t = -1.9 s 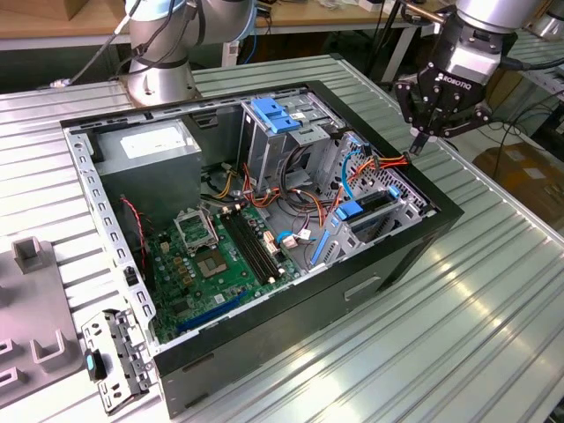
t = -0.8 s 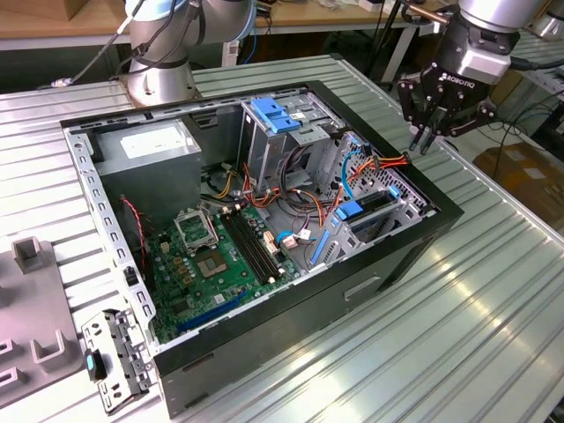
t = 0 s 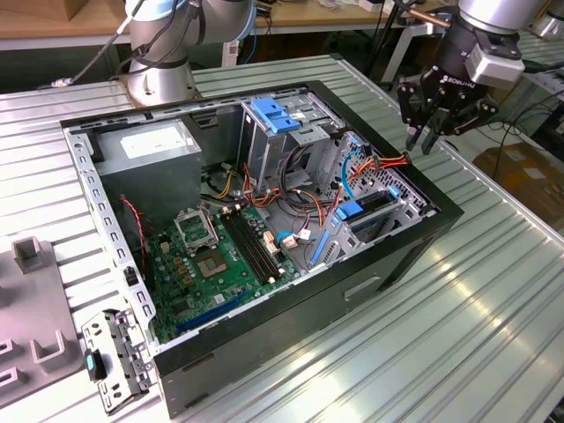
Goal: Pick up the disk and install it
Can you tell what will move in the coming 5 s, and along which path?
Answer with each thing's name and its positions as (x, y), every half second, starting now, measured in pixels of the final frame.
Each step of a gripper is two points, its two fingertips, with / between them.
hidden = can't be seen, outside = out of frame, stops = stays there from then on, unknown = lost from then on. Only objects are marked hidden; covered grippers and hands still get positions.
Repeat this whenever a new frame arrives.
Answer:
gripper: (410, 144)/(425, 148) (409, 146)/(423, 148) (406, 147)/(420, 149) (406, 149)/(420, 151) (405, 152)/(418, 154) (402, 155)/(416, 155) (402, 155)/(415, 155) (408, 152)/(412, 152) stops

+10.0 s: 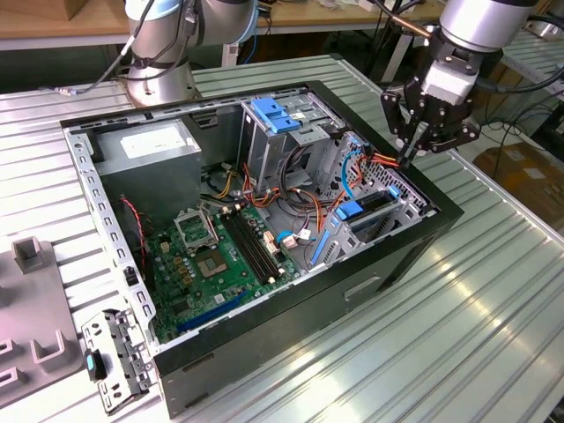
black SATA power connector: (399, 164) (396, 166) (394, 167) (391, 169) (388, 170) (384, 172) (381, 174) stops
gripper: (402, 159)/(406, 161) (402, 160)/(406, 162) (397, 162)/(401, 164) (397, 163)/(401, 166) (390, 166)/(394, 169) (388, 168)/(392, 171) (387, 169)/(390, 172) stops

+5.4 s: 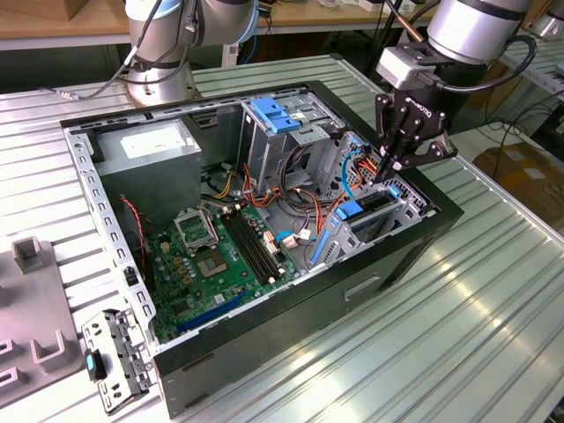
black SATA power connector: (378, 176) (378, 176) (378, 177) (377, 179) (376, 182) (376, 184) stops
gripper: (384, 171)/(387, 174) (384, 171)/(387, 174) (384, 171)/(387, 174) (384, 172)/(387, 175) (382, 174)/(385, 177) (382, 178)/(385, 181) (382, 179)/(385, 182) stops

